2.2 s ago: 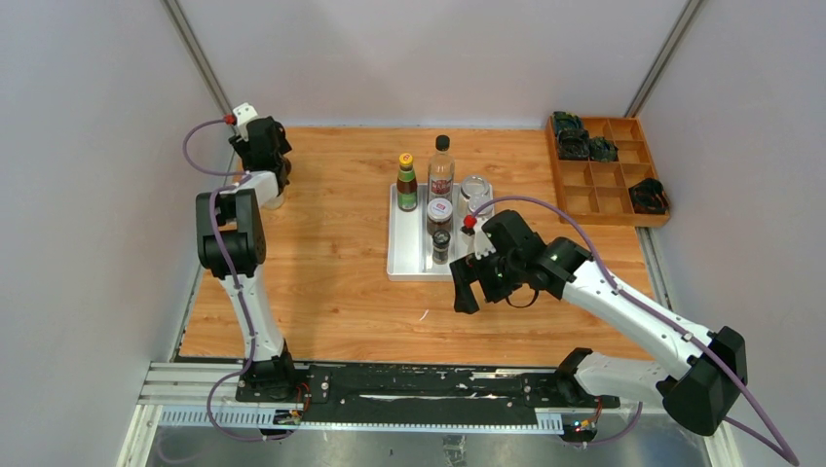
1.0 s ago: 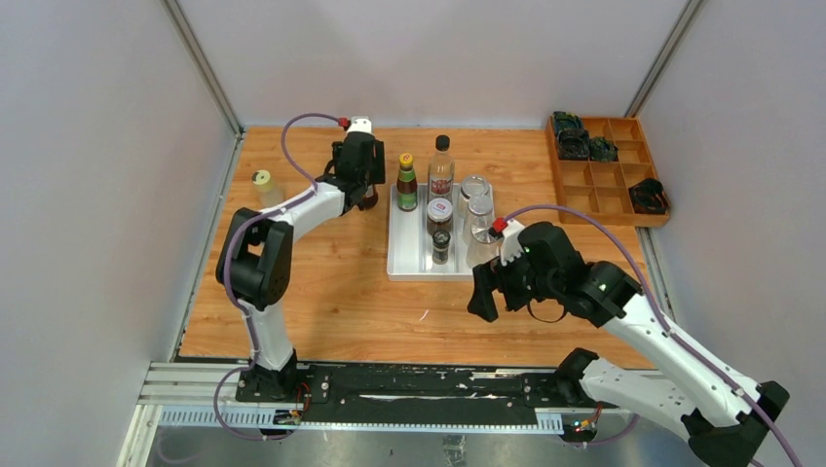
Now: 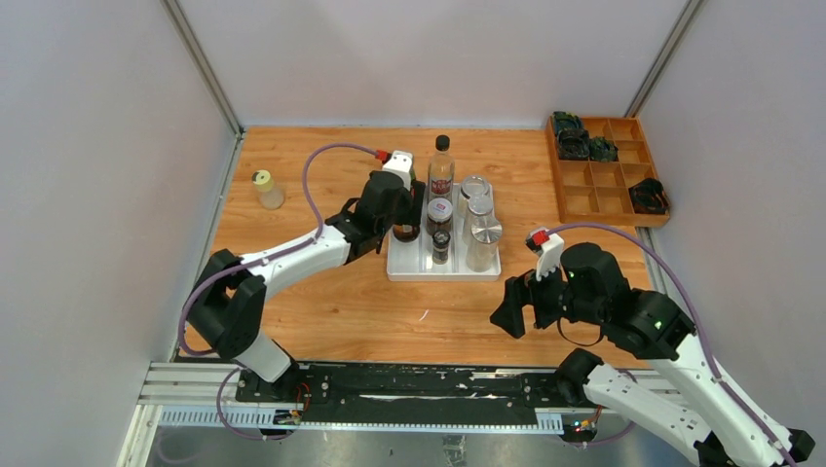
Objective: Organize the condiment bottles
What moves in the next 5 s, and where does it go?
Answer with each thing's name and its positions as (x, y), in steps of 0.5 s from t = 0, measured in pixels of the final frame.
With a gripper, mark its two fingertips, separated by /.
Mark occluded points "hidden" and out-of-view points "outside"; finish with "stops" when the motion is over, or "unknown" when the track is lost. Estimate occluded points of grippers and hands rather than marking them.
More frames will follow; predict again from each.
robot's left gripper: (394, 197)/(421, 204) (399, 191)/(425, 197) (397, 193)/(423, 199) (394, 196)/(420, 200) (381, 207)/(417, 212) (332, 180)/(372, 173) (282, 194)/(312, 183) (256, 194)/(282, 179) (257, 191)/(282, 176) (253, 182)/(276, 167) (242, 182)/(263, 168)
robot's right gripper: (491, 317)/(520, 299) (493, 318)/(523, 300) (492, 318)/(522, 299) (492, 319)/(522, 301) (489, 317)/(519, 300) (489, 320)/(518, 302) (491, 321)/(520, 303) (488, 325)/(517, 307) (479, 323)/(507, 306) (473, 322)/(501, 305) (471, 322)/(499, 306)

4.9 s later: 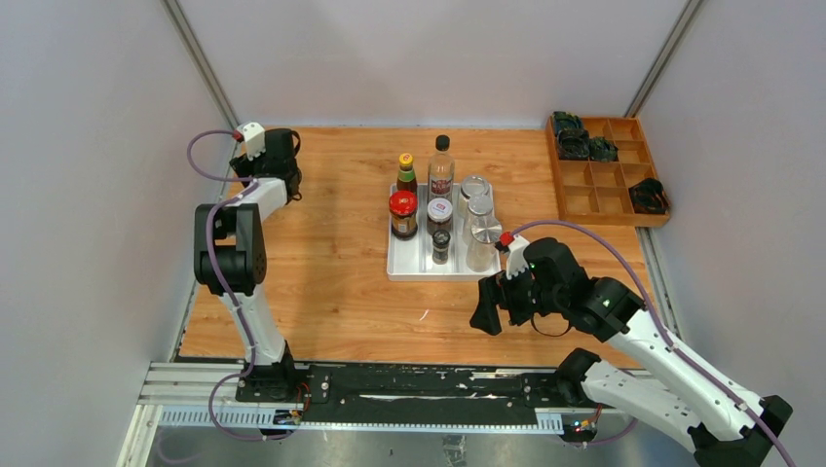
pale yellow-capped shaker: hidden hidden hidden hidden (346, 217) (365, 233) (405, 250) (407, 250) (407, 250) (407, 250) hidden
robot's left gripper: (244, 182)/(266, 167) (247, 178)/(263, 167) (253, 180)/(268, 170) (295, 184)/(311, 177) (335, 193)/(354, 190) (357, 207)/(378, 210) (401, 225)/(420, 233) (409, 223)/(428, 231) (399, 225)/(417, 231) stops
robot's right gripper: (471, 322)/(499, 306) (470, 322)/(498, 306) (471, 322)/(499, 306) (474, 321)/(501, 304) (481, 320)/(509, 302) (518, 282)/(556, 264) (514, 261)/(557, 248) (507, 261)/(547, 250) (500, 267)/(538, 255) (497, 277)/(533, 265) (497, 283)/(533, 271)

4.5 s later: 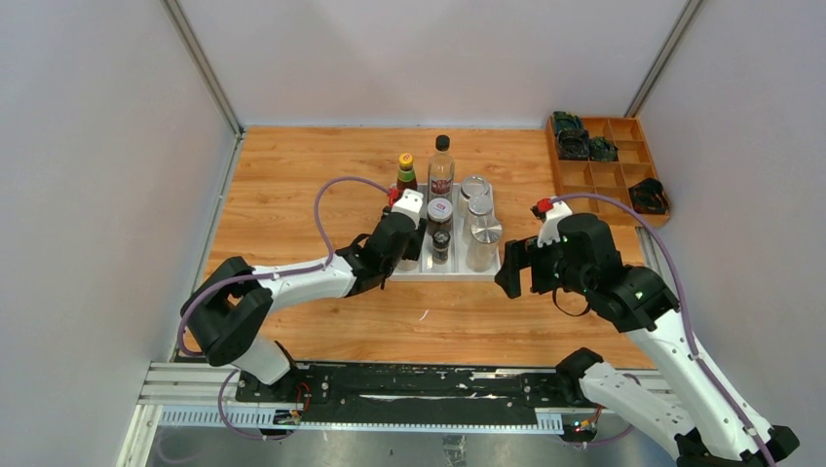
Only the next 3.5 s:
robot's left gripper: (402, 231)/(419, 236) (401, 231)/(421, 237) (382, 228)/(419, 240) (358, 240)/(396, 251) (356, 257)/(392, 267) (367, 264)/(400, 272) (351, 255)/(387, 264) (315, 243)/(353, 243)
robot's right gripper: (497, 277)/(533, 265) (497, 283)/(533, 272) (497, 287)/(532, 275) (511, 194)/(552, 185) (503, 253)/(532, 255) (500, 280)/(525, 284) (513, 260)/(548, 255) (526, 251)/(565, 247)

